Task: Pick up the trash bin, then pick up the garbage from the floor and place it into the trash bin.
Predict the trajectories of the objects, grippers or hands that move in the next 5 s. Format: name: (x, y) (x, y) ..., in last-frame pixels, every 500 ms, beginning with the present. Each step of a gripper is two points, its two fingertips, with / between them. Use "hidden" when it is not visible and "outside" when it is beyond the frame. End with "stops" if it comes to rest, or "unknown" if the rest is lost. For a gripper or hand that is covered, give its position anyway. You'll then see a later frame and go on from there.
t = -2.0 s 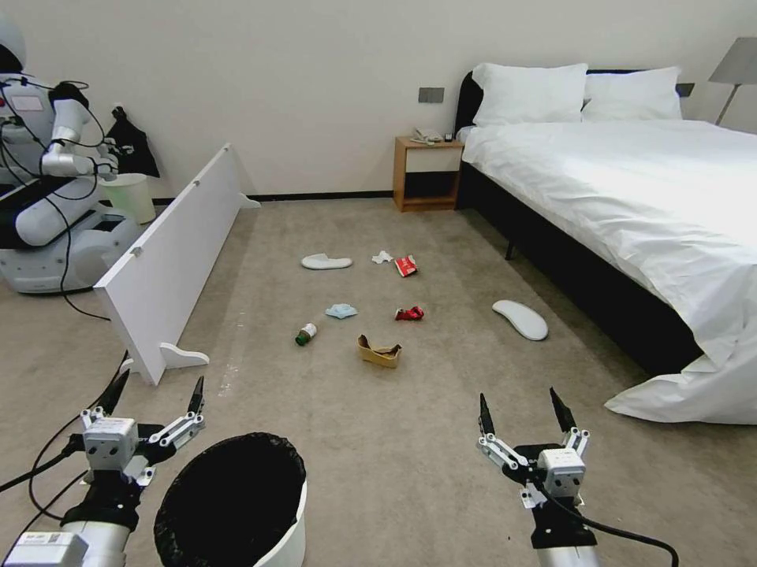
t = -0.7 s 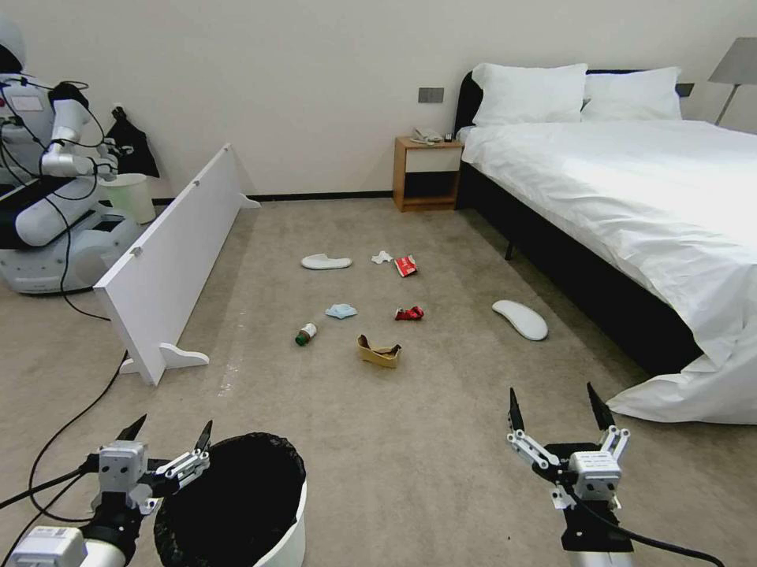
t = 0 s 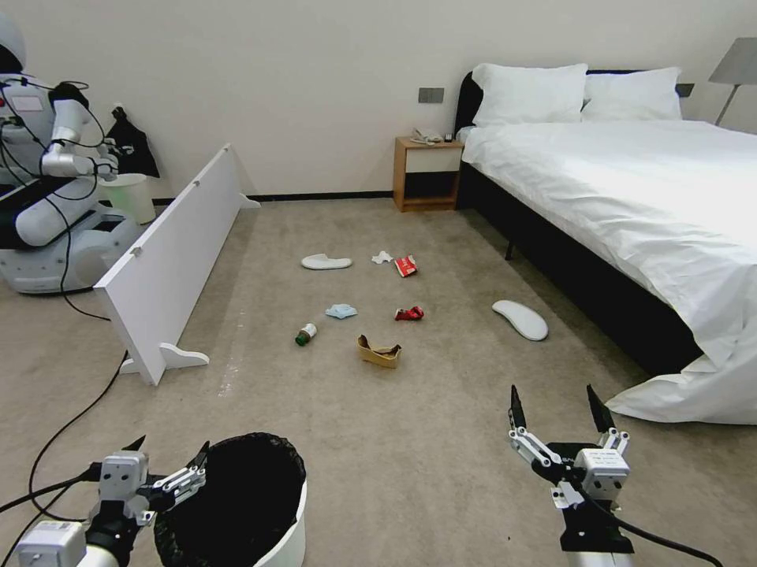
white trash bin with black liner: (232, 513) (232, 513) (232, 513) (232, 513) (232, 513) (232, 513) (230, 513) (226, 512) (234, 505) (233, 492) (228, 476)
robot's left gripper: (140, 446)/(207, 450) (135, 463)/(200, 462) (138, 475)/(199, 471) (138, 486)/(198, 480) (142, 493)/(201, 486) (147, 495)/(204, 486) (149, 505)/(199, 497) (164, 507)/(184, 504) (177, 509)/(184, 508) (177, 497)/(181, 496) (168, 450)/(170, 450)
robot's right gripper: (589, 394)/(514, 393) (586, 399)/(511, 400) (584, 402)/(509, 404) (583, 403)/(509, 404) (583, 404)/(508, 405) (583, 405)/(508, 406) (584, 405)/(509, 407) (585, 405)/(509, 407) (585, 404)/(509, 406) (593, 414)/(517, 414) (595, 453)/(522, 451)

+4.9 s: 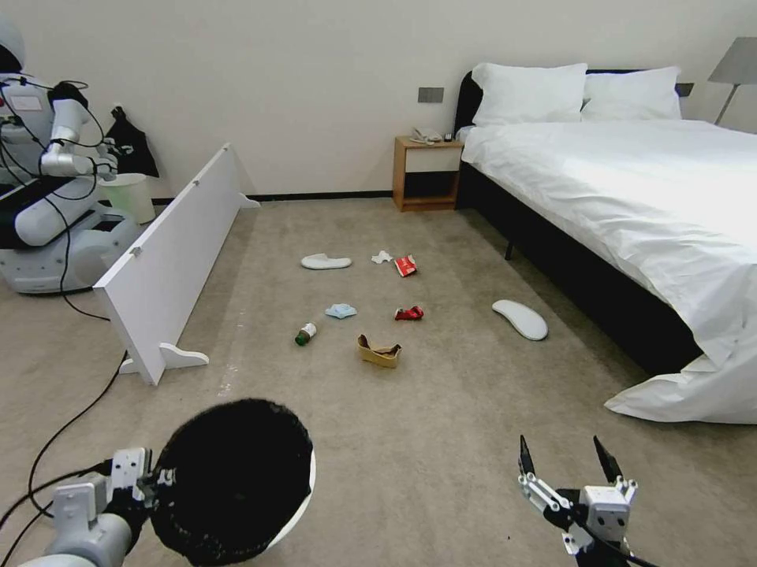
white trash bin with black liner: (233, 483) (215, 456) (215, 459) (211, 459) (212, 459) (210, 458) (208, 457) (205, 455) (203, 454) (201, 457) (198, 465)
brown paper bag: (380, 352) (380, 352) (380, 358) (378, 382) (377, 407) (379, 434) (382, 472) (383, 505) (384, 528) stops
robot's left gripper: (173, 468)/(175, 467) (147, 438)/(149, 438) (146, 441)/(149, 441) (140, 443)/(143, 442) (143, 443)/(145, 442) (139, 441)/(141, 441) (139, 442)/(141, 441) (133, 439)/(136, 439) (133, 439)/(135, 439) (131, 442)/(133, 441) (122, 449)/(124, 449)
robot's right gripper: (596, 443)/(523, 440) (587, 456)/(517, 455) (585, 457)/(515, 456) (583, 457)/(513, 457) (583, 457)/(513, 456) (582, 456)/(512, 456) (582, 456)/(512, 456) (582, 455)/(512, 456) (578, 455)/(508, 457) (531, 480)/(474, 494) (513, 502)/(467, 532)

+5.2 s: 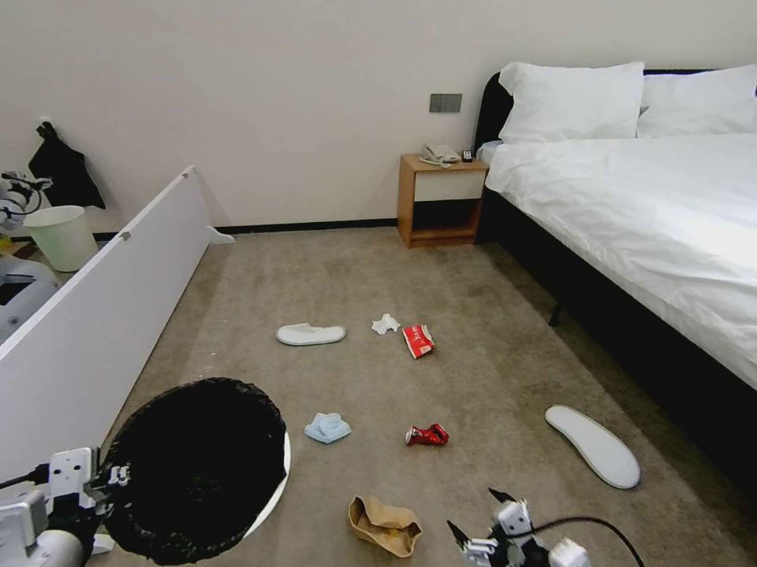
white trash bin with black liner: (198, 470) (180, 472) (181, 471) (182, 470) (181, 469) (182, 469) (183, 469) (184, 469) (186, 469) (188, 468) (208, 459)
brown paper bag: (384, 528) (384, 528) (384, 528) (384, 528) (384, 528) (384, 528) (384, 528) (385, 524) (388, 519) (394, 514) (399, 411)
robot's left gripper: (123, 456)/(126, 456) (101, 461)/(104, 461) (104, 460)/(106, 459) (104, 459)/(107, 459) (104, 459)/(107, 458) (104, 459)/(106, 459) (105, 459)/(107, 458) (105, 457)/(108, 456) (106, 457)/(109, 456) (109, 455)/(112, 454) (145, 443)/(147, 443)
robot's right gripper: (493, 495)/(451, 526) (443, 492)/(405, 523) (422, 502)/(387, 538) (416, 504)/(383, 542) (415, 507)/(383, 544) (404, 510)/(372, 545) (393, 508)/(362, 542) (391, 516)/(373, 534) (391, 532)/(391, 532) (391, 524)/(391, 524) (400, 413)/(400, 413)

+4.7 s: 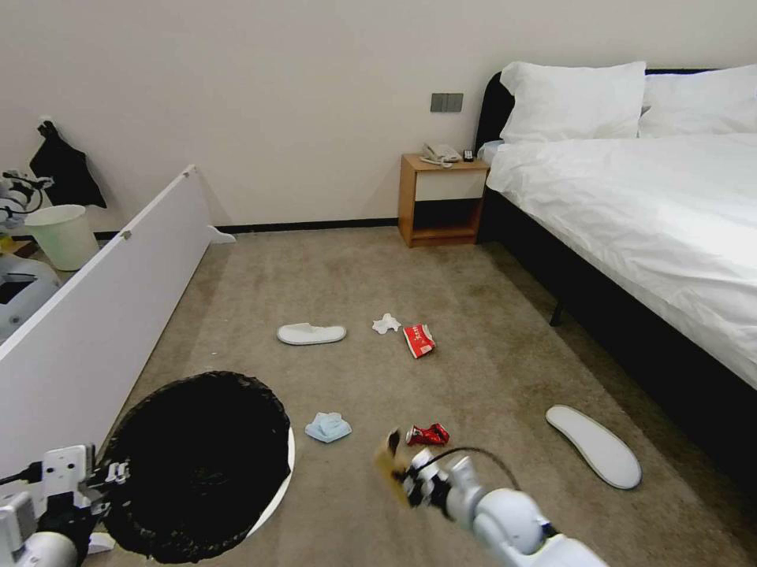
white trash bin with black liner: (198, 465) (214, 455) (220, 453) (222, 454) (222, 460) (224, 469) (228, 471) (229, 471) (217, 468) (188, 462) (153, 459)
brown paper bag: (400, 470) (398, 371) (382, 275) (294, 249) (212, 327) (224, 399) (224, 418) (230, 469) (221, 490) (194, 484) (163, 483)
robot's left gripper: (122, 452)/(125, 451) (146, 440)/(148, 439) (152, 437)/(154, 436) (153, 435)/(156, 435) (153, 436)/(156, 436) (157, 447)/(159, 447) (162, 450)/(164, 450) (164, 449)/(167, 448) (160, 451)/(162, 450) (118, 444)/(121, 443) (86, 449)/(89, 448)
robot's right gripper: (394, 480)/(394, 480) (393, 384)/(393, 385) (387, 278)/(387, 278) (296, 249)/(295, 249) (176, 369)/(176, 370) (229, 419)/(229, 420) (235, 428)/(234, 429) (238, 427)/(210, 464) (259, 389)/(213, 449) (327, 322)/(283, 355) (363, 322)/(321, 347)

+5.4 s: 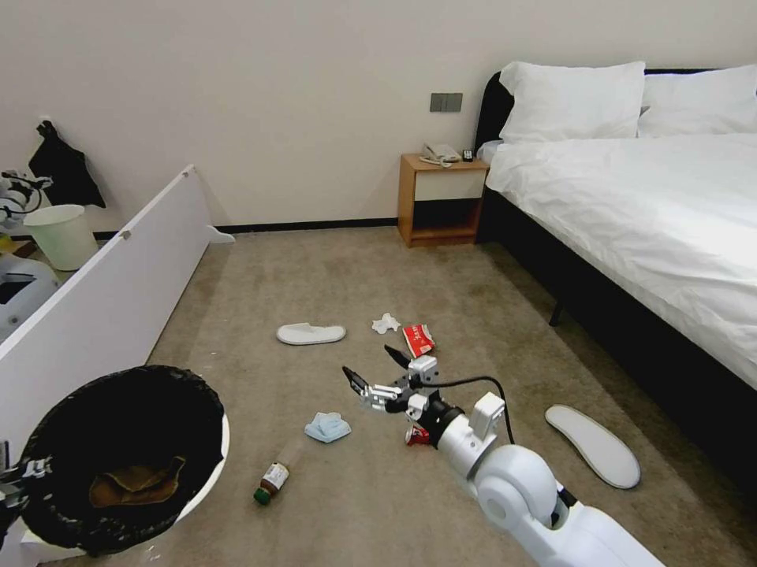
white trash bin with black liner: (125, 459) (121, 463) (128, 463) (134, 462) (138, 461) (138, 461) (139, 461) (140, 461) (143, 461) (146, 461) (149, 461)
brown paper bag: (137, 484) (136, 488) (142, 487) (149, 486) (152, 485) (153, 484) (153, 484) (155, 484) (157, 484) (159, 484) (163, 484)
robot's left gripper: (55, 449)/(58, 449) (40, 458)/(43, 457) (49, 459)/(52, 458) (59, 455)/(62, 454) (61, 452)/(64, 452) (63, 454)/(65, 453) (63, 455)/(66, 454) (64, 454)/(67, 453) (66, 453)/(69, 453) (70, 453)/(72, 452) (75, 453)/(77, 453)
robot's right gripper: (383, 341)/(341, 361) (389, 389)/(347, 408) (436, 402)/(392, 416) (511, 405)/(459, 411) (567, 421)/(506, 427) (569, 433)/(505, 442) stops

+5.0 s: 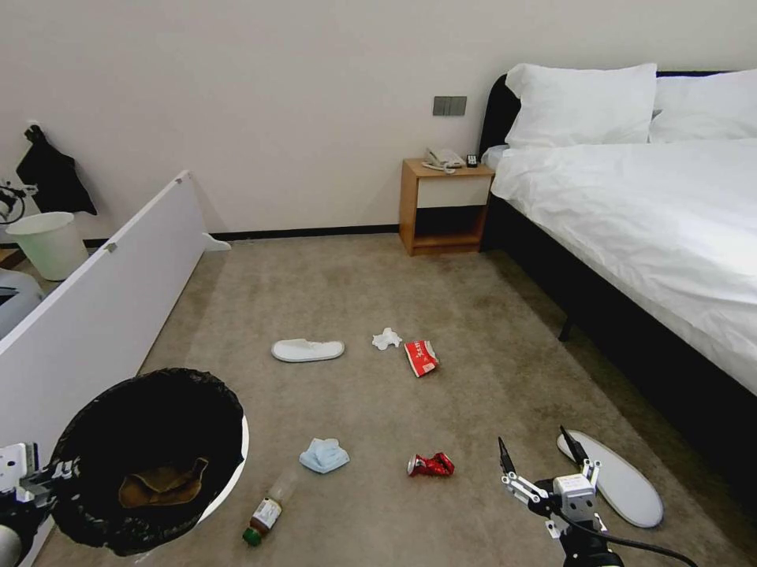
white trash bin with black liner: (149, 461) (155, 467) (159, 470) (156, 472) (157, 472) (163, 472) (167, 471) (169, 472) (173, 470) stops
brown paper bag: (163, 484) (168, 489) (168, 493) (164, 495) (166, 495) (172, 495) (175, 494) (177, 495) (181, 493) stops
robot's left gripper: (75, 453)/(77, 453) (82, 458)/(85, 458) (86, 461)/(89, 460) (82, 463)/(85, 463) (84, 463)/(86, 462) (91, 462)/(94, 461) (95, 461)/(98, 460) (98, 462)/(101, 462) (102, 461)/(104, 460) stops

